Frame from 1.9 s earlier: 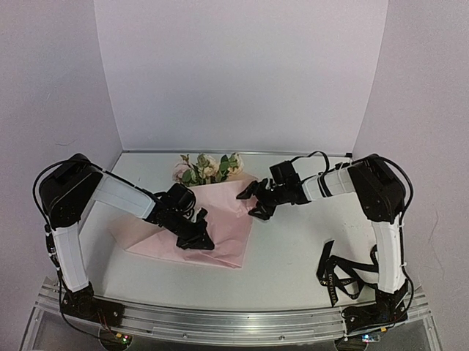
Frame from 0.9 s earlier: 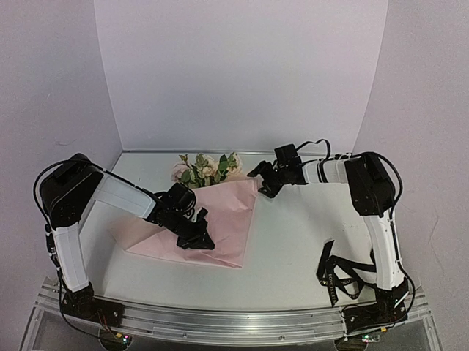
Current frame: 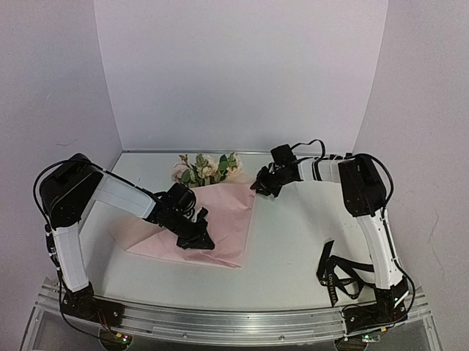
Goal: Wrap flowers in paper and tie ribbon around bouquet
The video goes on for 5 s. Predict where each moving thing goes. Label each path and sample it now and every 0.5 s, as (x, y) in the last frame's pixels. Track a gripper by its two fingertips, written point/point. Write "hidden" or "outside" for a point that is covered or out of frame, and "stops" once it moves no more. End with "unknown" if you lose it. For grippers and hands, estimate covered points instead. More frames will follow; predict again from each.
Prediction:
bunch of pastel flowers: (208, 178) (213, 179) (218, 180) stops
left gripper: (213, 249)/(215, 246) (212, 249)/(214, 246) (212, 249)/(214, 246) (211, 249)/(213, 246) (228, 247)/(232, 244) (228, 262)/(230, 259) stops
right gripper: (250, 188)/(256, 192) (252, 194)/(259, 200) (254, 200)/(262, 209) (233, 230)/(241, 238) (234, 227)/(241, 235) (229, 233)/(239, 244) (236, 227)/(244, 239) (242, 220)/(249, 233) (249, 210)/(256, 224) (258, 195)/(265, 209) (273, 180)/(280, 193)

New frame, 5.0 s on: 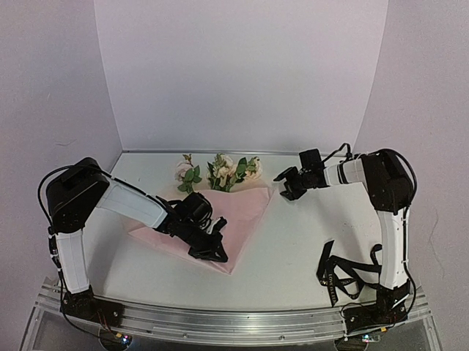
pink wrapping paper: (202, 222) (200, 220) (201, 220) (201, 220) (201, 220) (201, 220) (200, 219) (201, 219) (205, 216) (215, 215) (219, 216)
left gripper: (226, 262)/(228, 259) (218, 243)/(226, 241) (186, 245)/(194, 238) (154, 247)/(163, 235) (146, 240)/(153, 231) (142, 233)/(147, 226) (138, 225)/(140, 221) (141, 221)/(143, 218) (151, 213)/(153, 210) (173, 208)/(175, 205) (196, 211)/(197, 208)
right gripper: (273, 180)/(280, 193) (263, 178)/(274, 189) (233, 209)/(239, 216) (203, 240)/(204, 244) (198, 246)/(199, 250) (198, 247)/(199, 252) (197, 249)/(199, 254) (188, 238)/(190, 243) (185, 241)/(188, 245) (196, 236)/(197, 239) (221, 239)/(227, 243)

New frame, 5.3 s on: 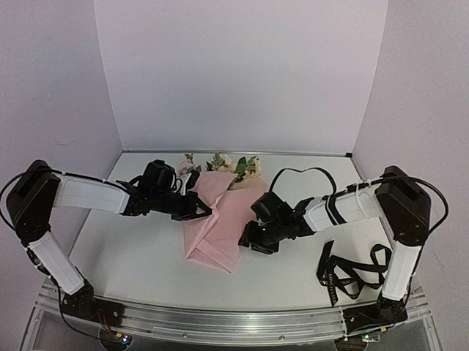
pink wrapping paper: (221, 217) (221, 218) (220, 219) (219, 220) (218, 220) (218, 220) (220, 220) (225, 220) (232, 219) stops
left gripper: (210, 214)/(212, 211) (214, 221)/(216, 218) (218, 227)/(220, 225) (222, 232)/(224, 230) (220, 229)/(225, 226) (210, 237)/(214, 234) (206, 249)/(209, 246) (210, 245)/(213, 242) (217, 231)/(219, 229) (223, 248)/(226, 245) (224, 250)/(226, 247)
right gripper: (239, 243)/(251, 247) (237, 232)/(250, 238) (235, 221)/(249, 228) (234, 212)/(247, 220) (233, 214)/(240, 218) (233, 213)/(237, 216) (237, 215)/(241, 218) (245, 216)/(248, 219) (254, 214)/(257, 217) (256, 213)/(258, 216) (245, 220)/(250, 223)

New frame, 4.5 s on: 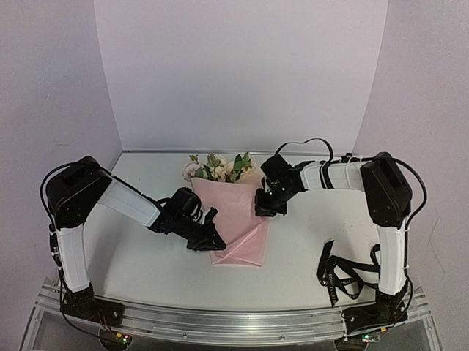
left gripper: (224, 249)/(226, 246) (224, 250)/(226, 247) (223, 250)/(226, 247) (222, 251)/(225, 248) (221, 252)/(224, 249) (209, 228)/(212, 225) (200, 207)/(203, 203) (201, 196)/(204, 192) (203, 187)/(206, 183) (206, 177)/(209, 174) (207, 179)/(211, 175)
right gripper: (256, 213)/(258, 216) (244, 221)/(249, 224) (239, 226)/(249, 230) (243, 228)/(258, 234) (245, 233)/(256, 238) (248, 235)/(251, 238) (253, 243)/(255, 245) (251, 245)/(253, 247) (247, 243)/(249, 245) (242, 242)/(244, 244) (242, 242)/(244, 244)

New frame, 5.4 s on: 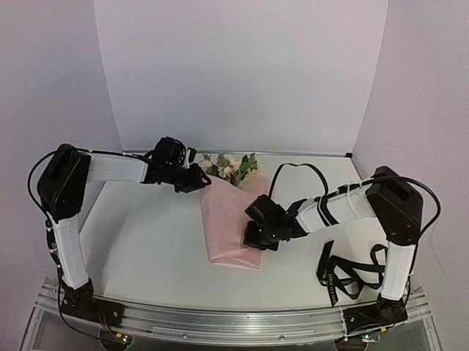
left gripper: (207, 186)/(212, 182) (219, 225)/(223, 222) (224, 231)/(228, 228) (228, 240)/(233, 236) (229, 252)/(232, 249) (226, 255)/(229, 252) (223, 258)/(227, 255) (220, 261)/(224, 257) (217, 247)/(220, 243) (212, 230)/(216, 225) (207, 208)/(211, 203)
right gripper: (243, 242)/(245, 244) (250, 239)/(252, 241) (253, 236)/(255, 239) (254, 236)/(257, 239) (257, 231)/(259, 234) (248, 237)/(250, 240) (237, 245)/(240, 248) (226, 252)/(229, 255) (224, 254)/(227, 257) stops

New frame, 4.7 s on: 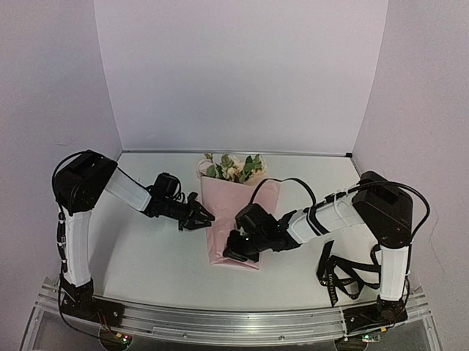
black printed ribbon: (350, 272) (350, 272) (350, 272) (350, 272) (350, 272) (350, 272) (349, 271) (335, 257) (308, 249) (298, 248) (298, 252)
left gripper: (211, 224)/(215, 219) (205, 198)/(209, 192) (195, 180)/(199, 174) (185, 170)/(192, 161) (196, 194)/(204, 186) (202, 207)/(211, 200) (202, 210)/(211, 203) (221, 218)/(229, 213) (251, 236)/(257, 232) (263, 246)/(268, 243) (261, 240)/(264, 237)
right gripper: (223, 254)/(226, 257) (223, 254)/(226, 257) (223, 254)/(226, 257) (237, 224)/(256, 230) (292, 251)/(310, 258) (321, 265)/(334, 272) (319, 264)/(324, 267) (309, 233)/(312, 235) (278, 222)/(281, 224) (269, 222)/(273, 225) (276, 227)/(285, 235)

